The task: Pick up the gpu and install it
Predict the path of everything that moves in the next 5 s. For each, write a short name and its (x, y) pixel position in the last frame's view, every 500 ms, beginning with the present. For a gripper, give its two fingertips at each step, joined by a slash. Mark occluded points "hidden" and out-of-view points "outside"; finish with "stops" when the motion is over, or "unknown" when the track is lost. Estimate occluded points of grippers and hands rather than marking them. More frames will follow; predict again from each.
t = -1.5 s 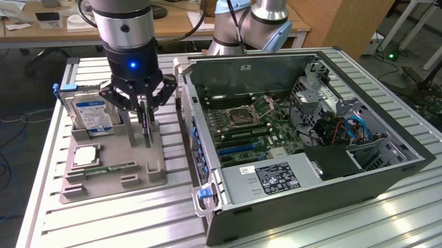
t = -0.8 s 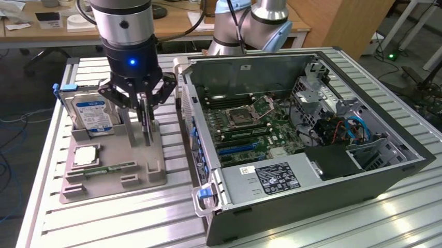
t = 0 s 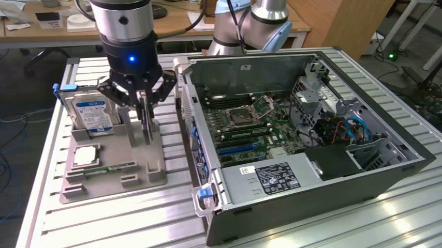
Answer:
black graphics card: (145, 118) (145, 116) (144, 115) (144, 113) (144, 111) (144, 109) (143, 107) (143, 105) (143, 103) (143, 101) (142, 99)
gripper: (150, 116)/(141, 117) (150, 115)/(141, 116) (150, 113)/(141, 114) (150, 112)/(141, 113) (149, 110)/(140, 111) (149, 108)/(140, 109) (149, 106)/(139, 107) (148, 105)/(139, 106) (148, 103)/(139, 104) stops

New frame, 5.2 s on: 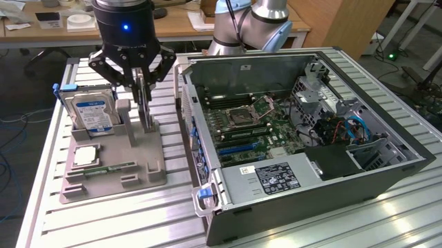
black graphics card: (142, 99) (142, 96) (141, 94) (141, 92) (140, 90) (140, 88) (139, 84) (139, 81) (138, 78) (138, 75) (137, 72)
gripper: (148, 99)/(138, 100) (147, 97)/(138, 98) (147, 95)/(137, 97) (147, 94)/(137, 95) (146, 92)/(137, 93) (146, 90)/(136, 91) (146, 87)/(135, 88) (145, 84)/(135, 85) (145, 81)/(134, 82) (144, 79)/(134, 80) (144, 76)/(133, 77)

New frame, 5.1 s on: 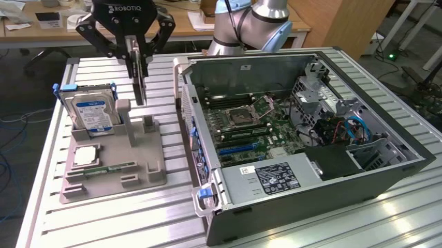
black graphics card: (137, 72) (137, 71) (138, 70) (140, 70) (143, 70) (146, 70) (149, 69) (153, 69) (157, 68) (160, 68) (164, 68)
gripper: (144, 75)/(133, 76) (144, 74)/(133, 75) (144, 74)/(133, 75) (147, 74)/(137, 74) (150, 73)/(139, 74) (152, 73)/(142, 74) (155, 73)/(145, 74) (158, 73)/(147, 74) (161, 73)/(151, 73) (164, 72)/(154, 73) (168, 72)/(158, 73)

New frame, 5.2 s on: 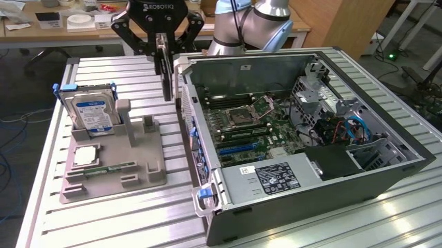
black graphics card: (165, 68) (168, 68) (171, 68) (174, 68) (177, 67) (181, 67) (184, 67) (187, 66) (190, 66) (193, 66) (195, 66)
gripper: (169, 72)/(159, 73) (171, 72)/(161, 73) (174, 71)/(164, 72) (177, 71)/(167, 72) (180, 71)/(170, 72) (183, 71)/(173, 72) (186, 71)/(177, 71) (188, 70)/(179, 71) (191, 70)/(181, 71) (194, 70)/(184, 71) (196, 70)/(187, 71)

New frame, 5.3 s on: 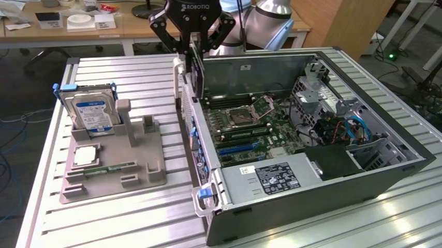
black graphics card: (197, 66) (200, 66) (202, 66) (205, 67) (208, 67) (211, 67) (215, 68) (219, 68) (222, 68) (226, 68) (230, 68)
gripper: (197, 70)/(188, 71) (200, 70)/(191, 70) (202, 69)/(193, 70) (205, 69)/(196, 70) (208, 69)/(198, 70) (210, 69)/(201, 70) (214, 69)/(205, 69) (218, 68)/(209, 69) (221, 68)/(213, 69) (225, 68)/(216, 68) (228, 68)/(219, 68)

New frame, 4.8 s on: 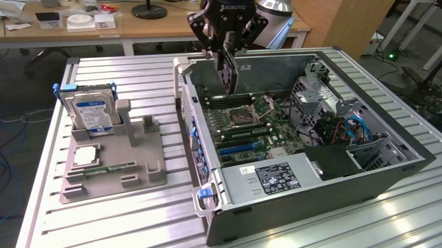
black graphics card: (229, 68) (232, 68) (235, 68) (239, 68) (243, 68) (247, 68) (250, 68) (253, 68) (257, 68) (261, 68) (264, 68)
gripper: (227, 68)/(218, 68) (230, 67)/(221, 68) (233, 67)/(225, 68) (237, 67)/(228, 68) (240, 67)/(232, 67) (244, 66)/(235, 67) (247, 66)/(239, 67) (250, 66)/(242, 67) (254, 66)/(246, 66) (257, 65)/(249, 66) (261, 65)/(253, 66)

